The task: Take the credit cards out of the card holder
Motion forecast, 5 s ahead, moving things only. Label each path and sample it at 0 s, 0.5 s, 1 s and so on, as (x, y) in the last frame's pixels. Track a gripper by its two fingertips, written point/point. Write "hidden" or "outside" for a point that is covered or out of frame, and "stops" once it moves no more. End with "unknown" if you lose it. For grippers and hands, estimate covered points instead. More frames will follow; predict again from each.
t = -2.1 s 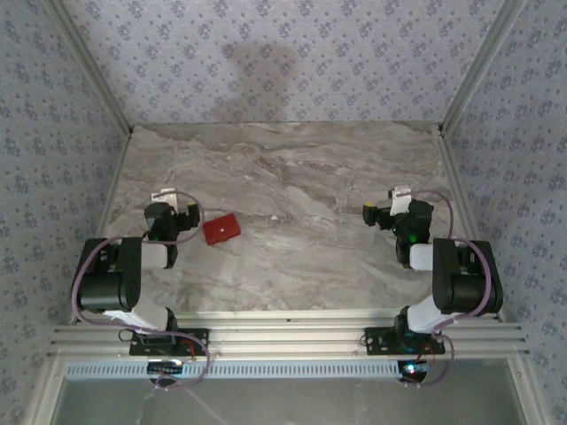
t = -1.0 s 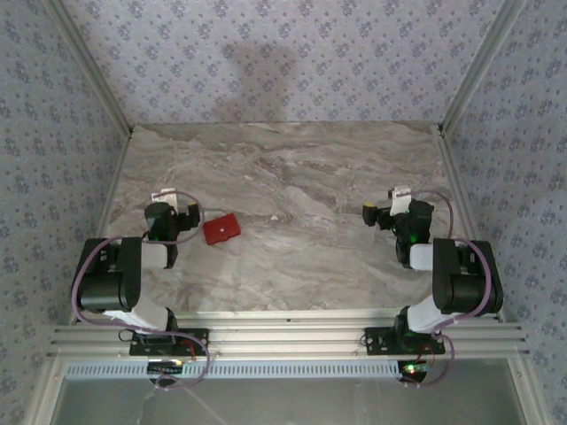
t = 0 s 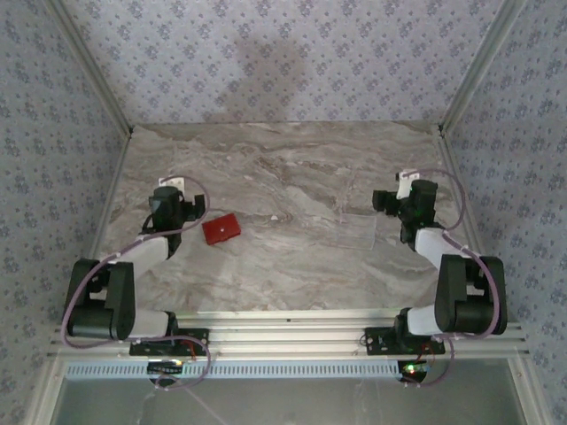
clear plastic tray: (356, 231) (356, 231) (356, 231) (356, 231) (356, 231) (356, 231) (350, 225) (335, 212) (306, 193) (297, 191) (296, 192)
robot's left gripper: (164, 198)/(195, 196) (155, 198)/(188, 189) (160, 208)/(193, 202) (154, 214)/(188, 211) (153, 220)/(187, 215) (154, 221)/(188, 216) (161, 222)/(194, 217) (160, 224)/(193, 218) (161, 225)/(194, 218) (167, 229)/(199, 222) (170, 229)/(202, 223)
robot's right gripper: (378, 192)/(404, 192) (377, 212)/(392, 214) (376, 224)/(383, 226) (373, 221)/(379, 223) (372, 221)/(377, 222) (371, 220)/(375, 221) (372, 221)/(373, 222) (351, 203)/(352, 203) (319, 180)/(319, 180) (312, 181)/(312, 181) (311, 182)/(314, 182)

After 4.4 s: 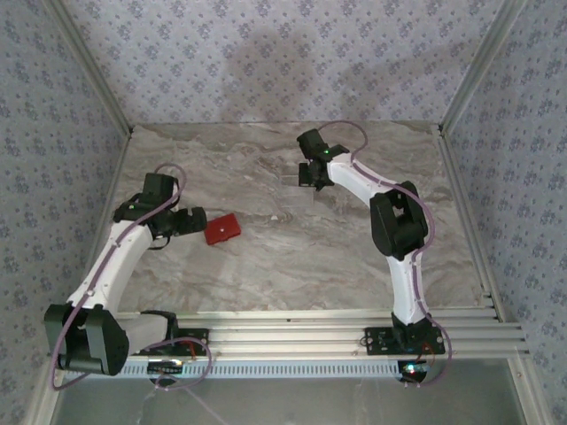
red card holder: (221, 228) (221, 228) (221, 228) (221, 228) (221, 228) (228, 238) (234, 245) (236, 246) (241, 249) (259, 256) (263, 258)
robot's left gripper: (167, 229)/(199, 222) (169, 229)/(202, 223) (170, 232)/(202, 224) (196, 221)/(226, 215) (210, 213)/(235, 208) (219, 228)/(244, 223) (230, 237)/(254, 234) (219, 236)/(241, 233) (229, 243)/(243, 241) (247, 253)/(259, 251) (252, 249)/(263, 248)
robot's right gripper: (312, 181)/(312, 181) (311, 181)/(313, 181) (309, 181)/(316, 182) (313, 174)/(322, 174) (318, 193)/(328, 193) (320, 204)/(330, 204) (314, 208)/(324, 207) (314, 210)/(324, 209) (312, 212)/(322, 212) (297, 230)/(306, 226) (289, 252)/(294, 245)

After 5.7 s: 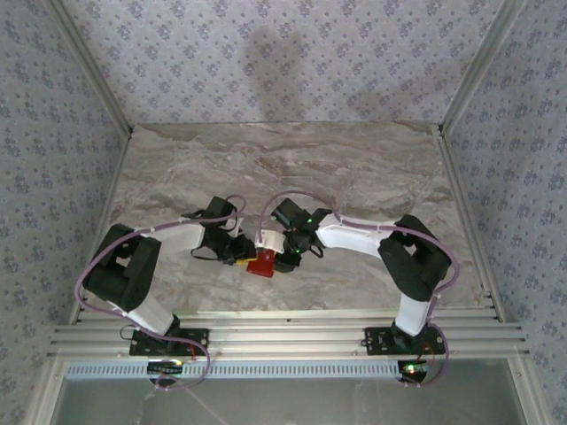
robot's left gripper: (249, 260)/(256, 258) (250, 260)/(256, 258) (250, 260)/(255, 258) (250, 260)/(254, 258) (249, 260)/(255, 258) (244, 254)/(252, 251) (234, 249)/(242, 245) (232, 251)/(241, 248) (232, 251)/(241, 248) (236, 253)/(246, 250) (250, 252)/(263, 250)
robot's right gripper: (276, 267)/(277, 257) (267, 263)/(269, 252) (267, 258)/(267, 255) (267, 255)/(267, 255) (267, 252)/(269, 245) (269, 239)/(278, 234) (264, 244)/(282, 244) (267, 253)/(286, 253) (275, 253)/(286, 253) (283, 257)/(285, 257) (280, 248)/(280, 248)

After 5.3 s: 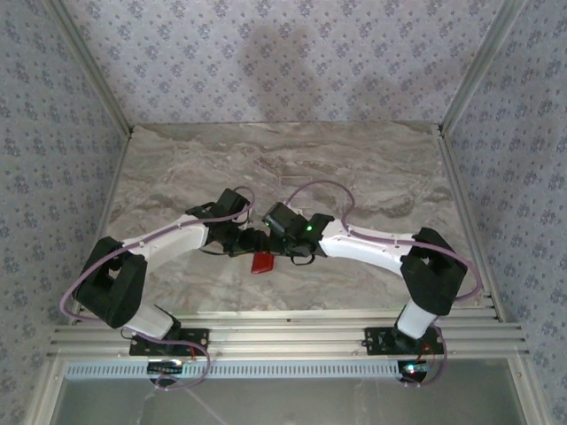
red card holder: (264, 255) (264, 255) (265, 254) (264, 254) (261, 252) (262, 253) (267, 254) (278, 257) (287, 259) stops
black credit card: hidden hidden hidden hidden hidden (262, 251) (264, 254) (273, 257) (278, 259) stops
robot's left gripper: (250, 252)/(266, 249) (248, 251)/(269, 247) (249, 251)/(268, 248) (245, 252)/(259, 249) (246, 252)/(251, 251) (247, 257)/(249, 257) (246, 256)/(252, 256) (254, 252)/(264, 251) (262, 258)/(271, 258) (271, 253)/(278, 252) (281, 254)/(286, 254)
robot's right gripper: (279, 246)/(279, 246) (278, 243)/(278, 243) (278, 242)/(278, 242) (278, 241)/(278, 241) (279, 239)/(279, 239) (276, 239)/(276, 239) (285, 241)/(285, 241) (313, 254)/(313, 254) (325, 253)/(326, 254) (319, 244)/(329, 244) (300, 246)/(304, 246)

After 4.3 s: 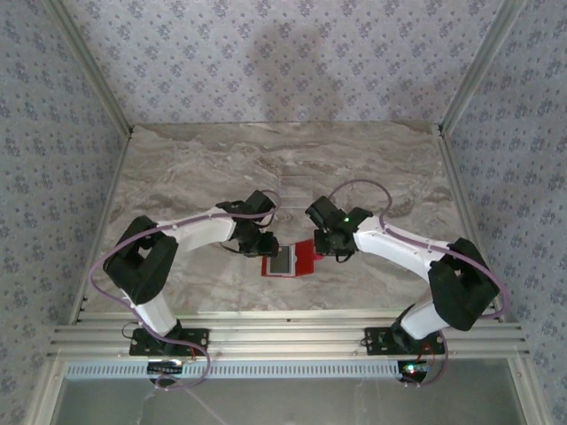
robot's left gripper: (265, 255)/(274, 255) (279, 255)/(284, 254) (281, 256)/(286, 256) (279, 257)/(284, 257) (279, 256)/(285, 256) (275, 251)/(281, 251) (266, 257)/(268, 257) stops
robot's right gripper: (323, 248)/(333, 248) (307, 242)/(314, 242) (303, 255)/(305, 256) (307, 260)/(309, 261) (309, 257)/(311, 257) (298, 250)/(302, 251) (293, 250)/(298, 250) (290, 252)/(294, 252) (285, 255)/(289, 255) stops

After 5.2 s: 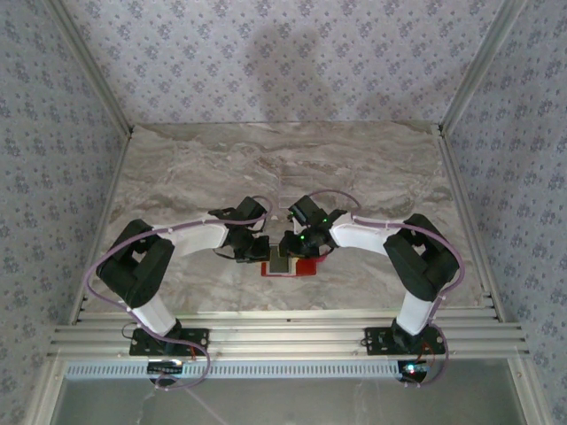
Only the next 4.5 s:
black credit card: (279, 259) (279, 259) (281, 259) (284, 259) (285, 259) (285, 259) (285, 259) (291, 255) (299, 250) (307, 245)
robot's right gripper: (282, 255)/(288, 256) (281, 256)/(287, 256) (284, 255)/(293, 255) (284, 248)/(293, 249) (289, 252)/(297, 253) (290, 256)/(297, 257) (288, 256)/(293, 257) (289, 255)/(291, 256) (299, 251)/(299, 251) (311, 241)/(311, 241)

